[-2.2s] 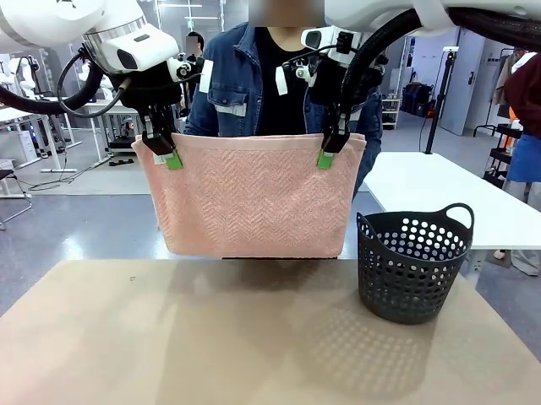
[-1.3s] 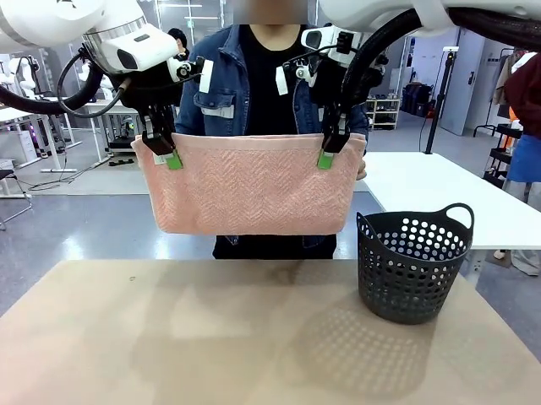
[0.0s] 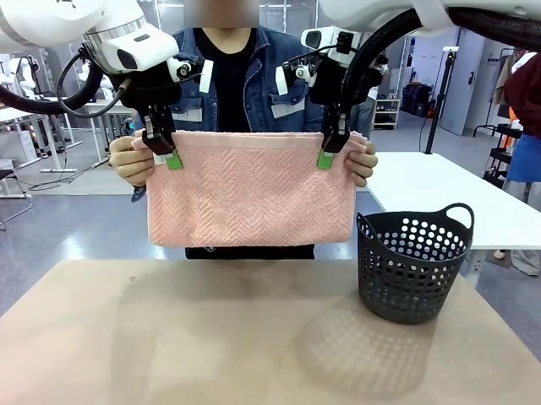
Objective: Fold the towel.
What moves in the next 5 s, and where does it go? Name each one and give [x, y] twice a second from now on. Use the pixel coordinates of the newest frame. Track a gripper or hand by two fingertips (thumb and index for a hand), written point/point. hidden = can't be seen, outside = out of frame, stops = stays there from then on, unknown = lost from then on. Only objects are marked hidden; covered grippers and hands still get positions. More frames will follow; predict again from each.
pink towel: [251, 188] [251, 187] [252, 183] [251, 183] [247, 215] [241, 261] [233, 296] [232, 294] [262, 291] [265, 292] [265, 296]
hand on the left: [143, 133]/[144, 147] [144, 133]/[152, 153] [147, 134]/[156, 152] [146, 144]/[159, 159] [152, 188]/[153, 201] [163, 248]/[150, 256] [170, 291]/[151, 293] [186, 278]/[173, 274] [261, 256]/[267, 243] [250, 260]/[243, 265] [238, 263]/[222, 282]
hand on the right: [362, 139]/[349, 154] [362, 139]/[347, 154] [358, 136]/[344, 150] [352, 138]/[338, 152] [333, 176]/[330, 189] [315, 236]/[323, 247] [304, 283]/[316, 293] [290, 278]/[304, 283] [288, 277]/[303, 283] [285, 268]/[301, 279] [286, 260]/[303, 275]
robot's left gripper: [178, 167]/[178, 166] [176, 170]/[178, 161] [169, 162]/[173, 140] [114, 108]/[109, 95] [12, 91]/[4, 87] outside outside stops
robot's right gripper: [322, 167]/[322, 168] [322, 160]/[324, 172] [328, 142]/[330, 156] [388, 83]/[383, 94] [502, 90]/[490, 91] [509, 98]/[491, 99] [518, 97]/[500, 97] stops

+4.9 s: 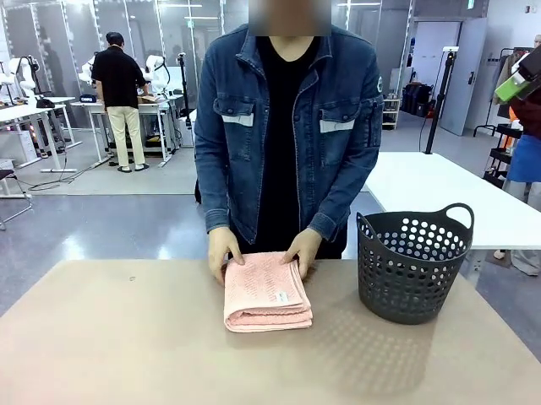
pink towel: [266, 293] [261, 308] [256, 324] [252, 336] stops
black perforated basket: [412, 265] [412, 265] [412, 265] [412, 265] [412, 265] [390, 240] [390, 184] [423, 167] [413, 159] [418, 160] [422, 162]
hand on the left: [242, 263]/[225, 283] [225, 262]/[210, 277] [207, 260]/[196, 271] [198, 259]/[188, 267] [218, 260]/[208, 269] [248, 259]/[238, 267] [305, 261]/[297, 269] [341, 260]/[334, 268] [355, 253]/[346, 257] [357, 241]/[346, 244] [359, 230]/[346, 232]
hand on the right: [283, 262]/[300, 277] [299, 254]/[313, 267] [315, 247]/[327, 257] [336, 235]/[345, 244] [377, 210]/[382, 221] [387, 195]/[393, 204] [385, 165]/[391, 173] [392, 150]/[388, 163] [385, 144]/[383, 155] outside outside
robot's left gripper: outside outside outside outside outside [5, 111]/outside [72, 181]/[53, 184] [141, 243]/[117, 250] [176, 269]/[151, 279] [177, 267]/[153, 277] [185, 277]/[160, 287]

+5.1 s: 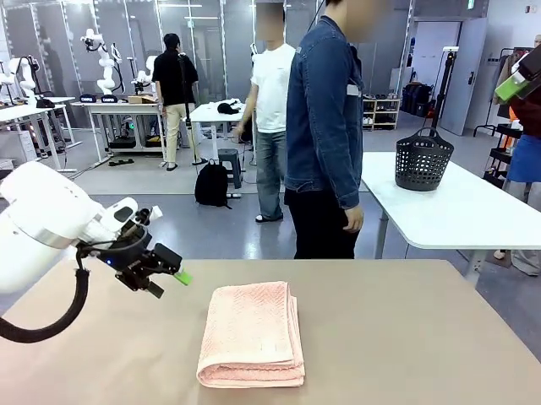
pink towel: [252, 336] [252, 336] [252, 336] [252, 336] [254, 335] [257, 335] [257, 335] [242, 333] [167, 325] [101, 320] [74, 322]
hand on the left: [359, 228]/[346, 230] [365, 233]/[352, 235] [369, 241]/[355, 244] [363, 247]/[350, 250] [358, 237]/[345, 240] [353, 226]/[341, 230] [353, 227]/[341, 231] [351, 233]/[338, 235] [356, 235]/[344, 237] [360, 234]/[348, 237] [360, 231]/[348, 235]
robot's left gripper: [188, 282]/[163, 293] [202, 306]/[177, 320] [215, 319]/[191, 336] [229, 321]/[215, 334] [234, 328]/[227, 335] [233, 328]/[229, 331] [232, 328]/[229, 331] [230, 328]/[227, 331] [140, 314]/[138, 317] [74, 310]/[71, 313] [53, 315]/[39, 325]

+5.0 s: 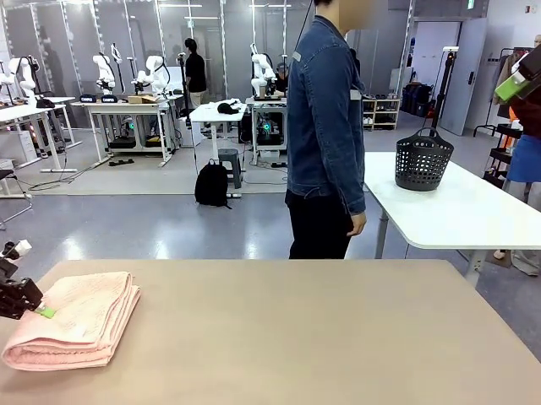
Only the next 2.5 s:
hand on the left: [360, 231]/[348, 235] [353, 225]/[341, 229] [346, 223]/[334, 225] [343, 221]/[331, 223] stops
robot's left gripper: [53, 315]/[39, 325] [49, 302]/[29, 315] [37, 292]/[14, 305] stops

